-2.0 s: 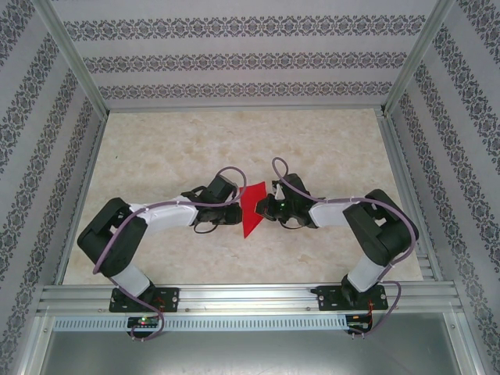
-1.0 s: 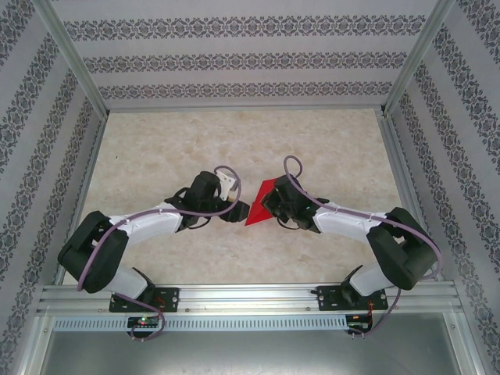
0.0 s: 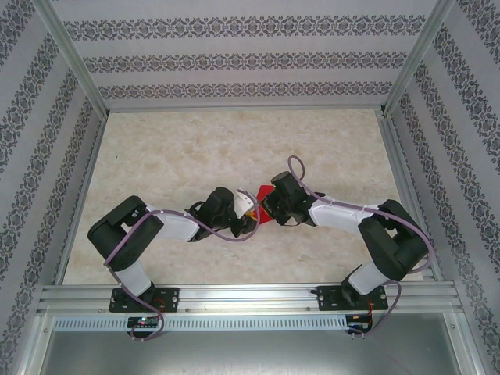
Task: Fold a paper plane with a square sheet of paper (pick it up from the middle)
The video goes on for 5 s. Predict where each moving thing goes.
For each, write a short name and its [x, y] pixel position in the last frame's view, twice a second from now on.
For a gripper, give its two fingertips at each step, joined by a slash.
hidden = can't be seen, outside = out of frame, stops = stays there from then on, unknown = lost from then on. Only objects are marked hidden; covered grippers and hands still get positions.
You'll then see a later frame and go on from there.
robot's left gripper: [253, 215]/[257, 221] [252, 218]/[254, 220] [252, 219]/[253, 220] [251, 219]/[254, 220] [247, 219]/[253, 222] [248, 214]/[253, 215] [255, 217]/[257, 217] [253, 218]/[255, 218] [253, 219]/[254, 219] [251, 212]/[253, 212] [254, 212]/[255, 212]
robot's right gripper: [263, 207]/[263, 208] [265, 200]/[272, 210] [268, 201]/[276, 207] [262, 205]/[269, 208] stops

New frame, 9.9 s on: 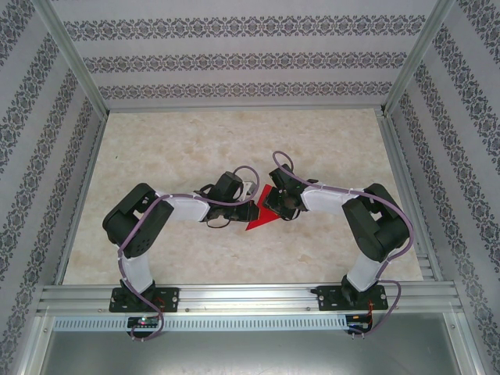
robot's right gripper: [266, 209]/[274, 213] [266, 209]/[274, 213] [266, 209]/[274, 214] [266, 206]/[274, 211] [269, 200]/[271, 202] [262, 213]/[262, 213] [268, 208]/[268, 208] [260, 205]/[260, 205] [271, 203]/[271, 203] [285, 195]/[285, 195] [266, 198]/[266, 198]

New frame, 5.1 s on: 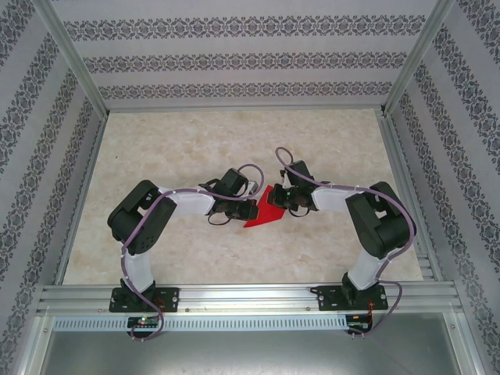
robot's left gripper: [255, 216]/[255, 217] [255, 217]/[256, 217] [256, 217]/[256, 217] [256, 217]/[256, 217] [255, 217]/[257, 217] [251, 223]/[254, 223] [249, 223]/[251, 223] [248, 225]/[250, 225] [243, 231]/[245, 231] [253, 215]/[254, 215] [252, 220]/[253, 220]
robot's right gripper: [268, 201]/[268, 201] [286, 192]/[286, 192] [279, 189]/[279, 190] [261, 208]/[262, 208] stops

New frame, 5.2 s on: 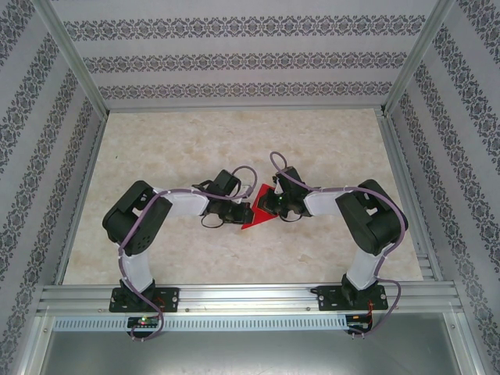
robot's left gripper: [251, 222]/[252, 222] [243, 227]/[244, 227] [245, 221]/[245, 221] [246, 223]/[246, 223] [246, 223]/[246, 223] [246, 223]/[246, 223] [245, 224]/[246, 224] [245, 224]/[246, 224] [245, 224]/[246, 224] [246, 224]/[246, 224] [245, 207]/[253, 207]
robot's right gripper: [258, 208]/[259, 208] [257, 208]/[257, 208] [257, 208]/[257, 208] [257, 208]/[257, 208] [255, 213]/[255, 214] [251, 216]/[251, 216] [262, 205]/[263, 205] [254, 209]/[255, 209] [268, 198]/[268, 198] [285, 181]/[286, 182] [275, 197]/[286, 205]

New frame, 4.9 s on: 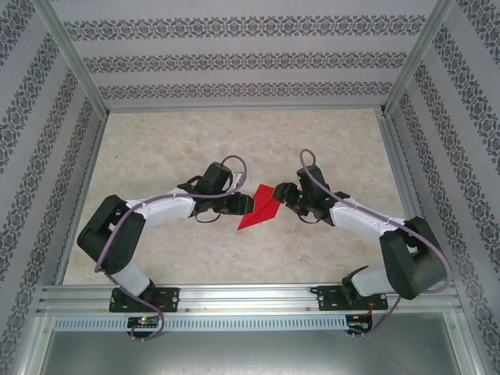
red folded paper: [262, 205] [262, 205] [262, 205] [262, 205] [259, 196] [255, 184] [254, 171] [247, 171] [246, 171] [227, 175] [214, 179]
robot's left gripper: [245, 209]/[253, 208] [244, 208]/[250, 208] [240, 206]/[247, 206] [233, 208]/[241, 207] [224, 205]/[235, 201] [212, 194]/[232, 188] [231, 187]/[241, 179] [238, 181]/[241, 176] [240, 177]/[241, 177] [225, 179]/[226, 179] [214, 189]/[214, 190]
robot's right gripper: [275, 194]/[286, 201] [268, 197]/[277, 205] [263, 195]/[271, 202] [255, 195]/[263, 202] [254, 198]/[256, 200] [252, 183]/[252, 183] [253, 169]/[253, 169] [244, 169]/[245, 170] [244, 170]/[245, 173] [271, 176]/[289, 186] [294, 185]/[314, 198]

